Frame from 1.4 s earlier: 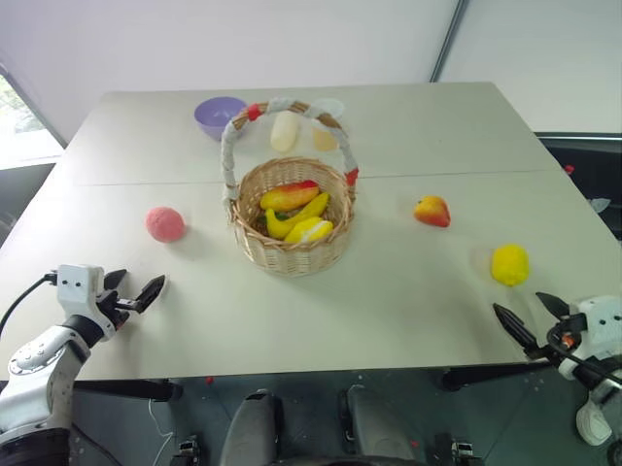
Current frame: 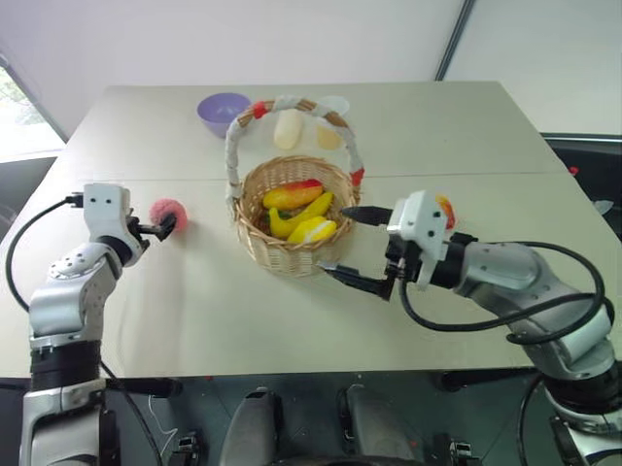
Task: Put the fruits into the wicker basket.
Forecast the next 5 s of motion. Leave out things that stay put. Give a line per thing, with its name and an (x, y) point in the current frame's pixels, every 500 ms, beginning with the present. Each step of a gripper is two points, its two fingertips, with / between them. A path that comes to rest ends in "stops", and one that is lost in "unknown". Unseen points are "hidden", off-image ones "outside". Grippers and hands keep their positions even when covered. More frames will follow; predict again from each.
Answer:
pink peach: (168, 217) (173, 209) (196, 198) (248, 179) (297, 194) (311, 197) stops
red-yellow pear: (436, 212) (435, 212) (434, 212) (434, 212) (435, 211) (435, 209) (433, 206) (351, 207) (315, 206) (295, 204) (286, 204)
yellow banana: (297, 218) (297, 218) (297, 218) (297, 218) (297, 219) (294, 219) (292, 219) (290, 219) hidden hidden (272, 216)
left gripper: (142, 211)/(175, 215) (157, 207)/(191, 213) (183, 197)/(216, 206) (235, 176)/(269, 194) (283, 167)/(316, 201) (301, 203)/(326, 244) (302, 208)/(327, 249) (241, 209)/(268, 242) (277, 208)/(302, 248) (339, 208)/(363, 257) (357, 219)/(377, 271)
right gripper: (317, 265)/(340, 211) (313, 276)/(334, 224) (318, 273)/(340, 220) (335, 254)/(355, 200) (358, 237)/(382, 191) (410, 219)/(435, 197) (419, 212)/(443, 194) (336, 223)/(355, 187) (377, 233)/(406, 200) (455, 241)/(498, 219) (491, 249)/(532, 239)

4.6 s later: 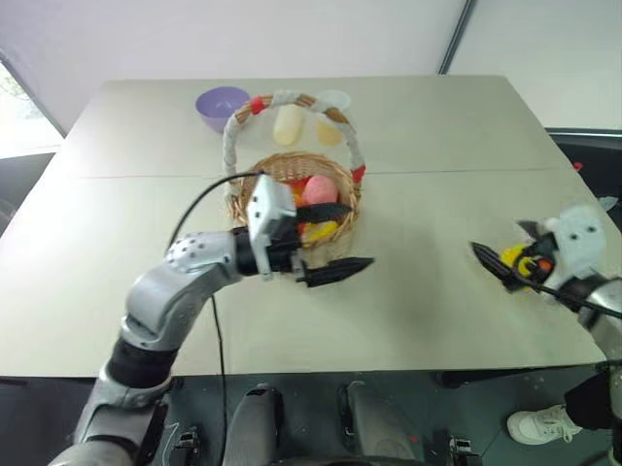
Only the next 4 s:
pink peach: (319, 193) (314, 195) (314, 195) (313, 196) (323, 198) (322, 198) (341, 210) (460, 196) (494, 195)
red-yellow pear: (292, 204) (285, 204) (283, 205) (283, 210) (289, 206) (286, 205) (309, 196) (443, 174) (474, 174)
yellow lemon: (518, 263) (517, 262) (509, 247) (334, 197) (297, 227) (277, 230) (282, 207) (403, 165) (437, 159)
wicker basket: (296, 198) (290, 200) (287, 201) (287, 201) (293, 201) (288, 201) (312, 189) (440, 163) (476, 160)
yellow banana: hidden (272, 216) hidden (270, 216) (274, 216) (271, 216) (286, 189) (415, 157) (450, 154)
red-orange mango: (294, 191) (286, 192) (284, 192) (285, 192) (290, 192) (285, 192) (314, 186) (444, 166) (480, 164)
yellow fruit with white stripe: (314, 229) (307, 230) (306, 230) (306, 231) (310, 231) (306, 231) (310, 221) (422, 190) (455, 186)
left gripper: (352, 208)/(375, 259) (359, 222)/(377, 274) (330, 220)/(353, 266) (239, 218)/(263, 254) (237, 218)/(264, 253) (239, 215)/(268, 248) (240, 213)/(268, 245) (240, 193)/(270, 222) (227, 201)/(258, 225)
right gripper: (470, 243)/(516, 222) (496, 250)/(535, 244) (496, 252)/(527, 244) (324, 209)/(348, 177) (295, 215)/(319, 174) (325, 184)/(350, 163) (364, 169)/(379, 162) (497, 159)/(512, 156) (529, 183)/(570, 171)

